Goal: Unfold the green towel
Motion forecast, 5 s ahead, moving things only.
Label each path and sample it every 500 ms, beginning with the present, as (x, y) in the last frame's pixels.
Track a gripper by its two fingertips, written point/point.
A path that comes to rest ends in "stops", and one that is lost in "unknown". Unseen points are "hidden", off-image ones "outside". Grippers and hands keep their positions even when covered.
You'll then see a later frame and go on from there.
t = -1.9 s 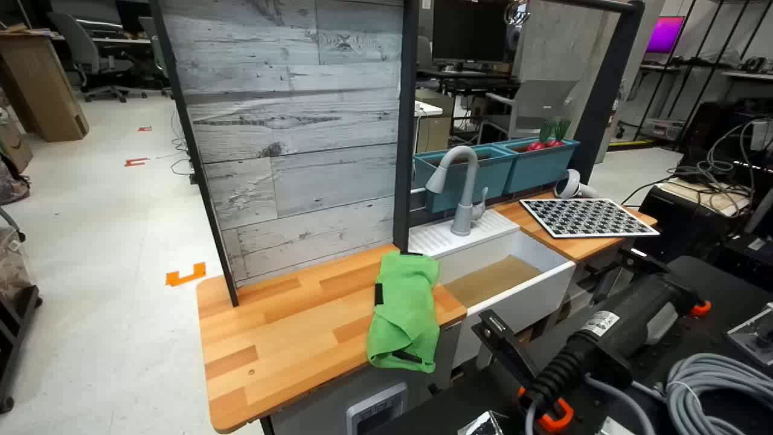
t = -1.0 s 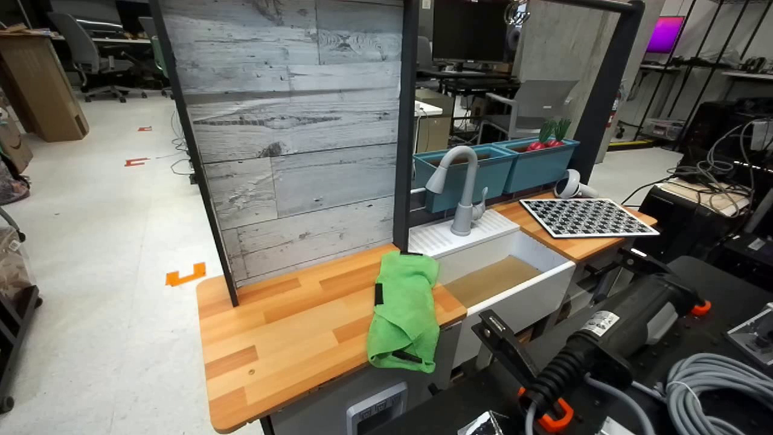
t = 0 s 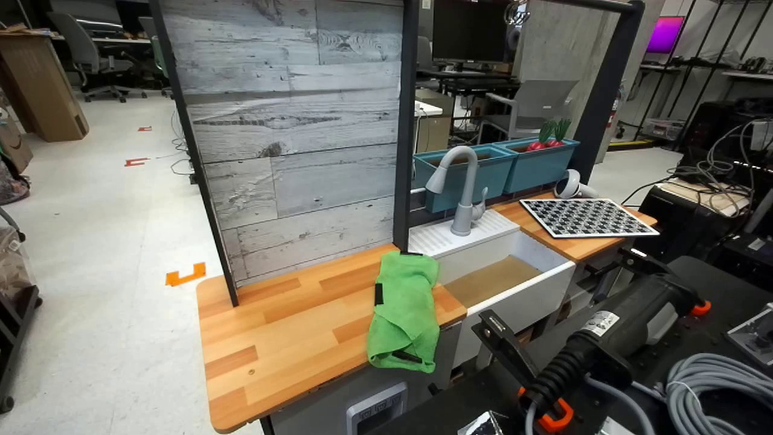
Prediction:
gripper: outside (502, 98)/(436, 82) (439, 164)/(379, 153) (437, 172)/(378, 160) (423, 230)/(369, 222) (400, 264)/(349, 257) (393, 272)/(346, 266) (388, 278)/(352, 273) (373, 280)/(364, 279) (375, 285)/(361, 284) (378, 279)/(338, 275)

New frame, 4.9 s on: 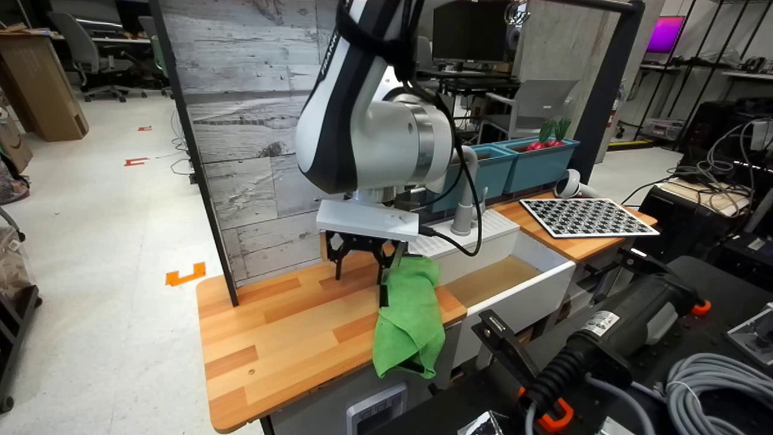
green towel: (408, 317) (408, 317) (408, 317) (408, 317) (408, 317) (396, 317) (371, 313) (382, 312) (402, 316) (419, 322) (425, 324)
gripper: (377, 281)/(341, 277) (382, 269)/(334, 264) (400, 277)/(352, 274) (401, 285)/(369, 284) (392, 291)/(388, 291) (379, 289)/(377, 289) (342, 265)/(340, 265) (371, 249)/(368, 249) (413, 280)/(411, 280) (436, 298)/(415, 299) (438, 287)/(392, 292)

